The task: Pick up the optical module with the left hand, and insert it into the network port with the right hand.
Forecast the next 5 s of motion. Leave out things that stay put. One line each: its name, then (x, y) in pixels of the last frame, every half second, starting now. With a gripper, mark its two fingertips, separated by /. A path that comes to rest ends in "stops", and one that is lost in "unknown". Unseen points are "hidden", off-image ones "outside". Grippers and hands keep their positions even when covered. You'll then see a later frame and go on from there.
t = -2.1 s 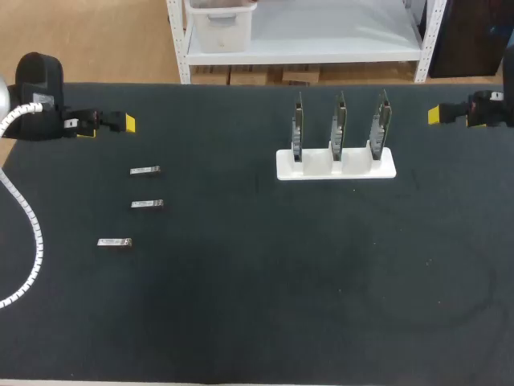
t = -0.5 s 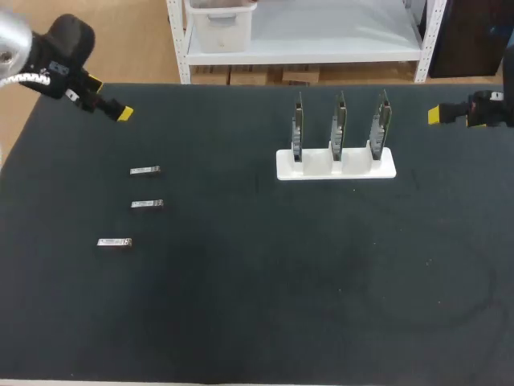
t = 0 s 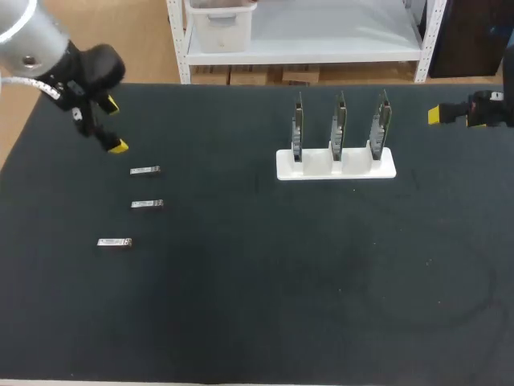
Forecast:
silver optical module: (145, 170) (145, 170) (145, 170) (145, 170) (145, 170) (145, 170) (152, 167) (157, 107) (156, 50) (170, 43) (205, 45)
robot's left gripper: (113, 114)/(121, 149) (125, 143)/(126, 175) (134, 155)/(132, 187) (136, 158)/(136, 189) (133, 161)/(134, 191) (132, 170)/(134, 186) (139, 170)/(140, 173) (146, 115)/(148, 118) (148, 60)/(150, 63) (168, 53)/(170, 56) (202, 59)/(204, 63)

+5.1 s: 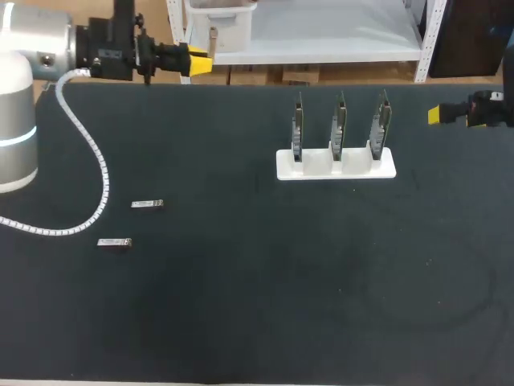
silver optical module: (212, 45) (251, 56) (286, 63) (301, 63) (305, 64) (304, 68) (304, 74) stops
robot's left gripper: (208, 60)/(209, 64) (246, 71)/(246, 74) (286, 79)/(286, 82) (298, 79)/(298, 82) (303, 77)/(303, 80) (303, 84)/(303, 87) (304, 86)/(305, 89) (302, 89)/(303, 92) stops
robot's right gripper: (432, 121)/(468, 123) (433, 121)/(468, 123) (433, 121)/(468, 123) (433, 121)/(468, 123) (433, 121)/(468, 123) (432, 121)/(468, 123) (433, 121)/(468, 123) (433, 121)/(468, 123) (433, 121)/(468, 123) (426, 104)/(459, 97) (395, 88)/(420, 68)

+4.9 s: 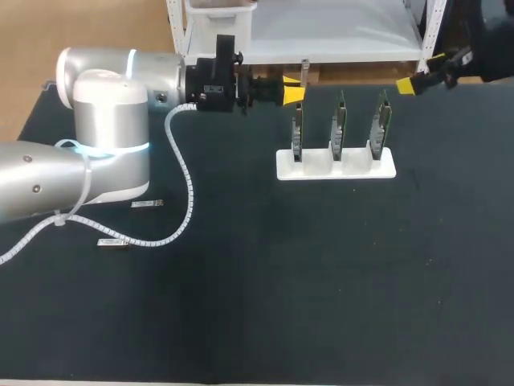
robot's right gripper: (402, 88)/(429, 69) (376, 83)/(392, 62) (357, 83)/(362, 60) (341, 82)/(343, 57) (330, 83)/(330, 58) (316, 78)/(313, 54) (307, 80)/(303, 55) (307, 81)/(302, 57) (305, 82)/(299, 58) (304, 76)/(302, 64) (305, 73)/(305, 70)

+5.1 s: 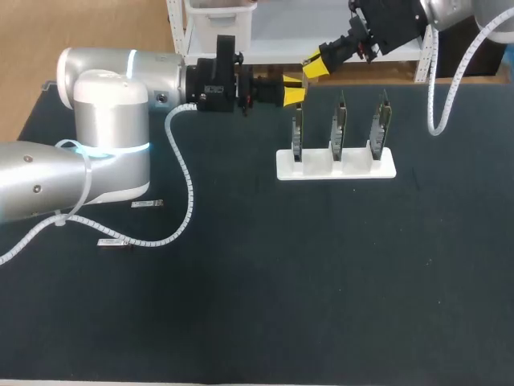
robot's left gripper: (302, 89)/(303, 94) (300, 81)/(304, 107) (292, 72)/(298, 103) (281, 77)/(286, 111) (279, 92)/(283, 126) (277, 100)/(280, 133) (278, 103)/(279, 134) (279, 103)/(278, 134) (282, 104)/(282, 135) stops

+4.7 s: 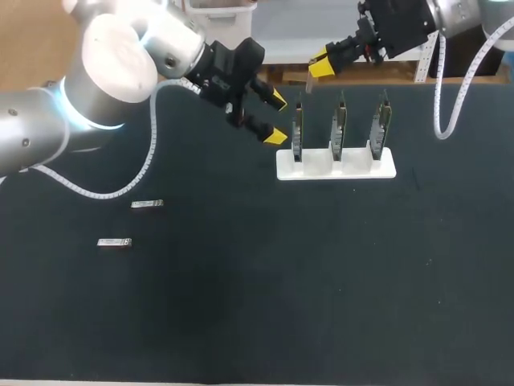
silver optical module: (310, 76) (308, 76) (304, 81) (301, 86) (299, 91) stops
robot's right gripper: (312, 72)/(311, 68) (309, 72)/(308, 68) (305, 77)/(304, 73) (300, 82)/(299, 78) stops

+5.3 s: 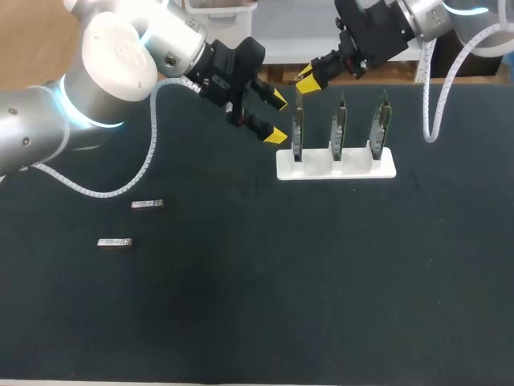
silver optical module: (299, 93) (298, 96) (298, 113) stops
robot's right gripper: (299, 88)/(299, 85) (298, 92)/(298, 88) (297, 93)/(296, 79) (299, 94)/(297, 81) (297, 91)/(297, 91) (293, 96)/(293, 96) (294, 93)/(294, 93) (294, 96)/(294, 96) (294, 96)/(294, 96) (296, 98)/(296, 98) (294, 89)/(294, 89)

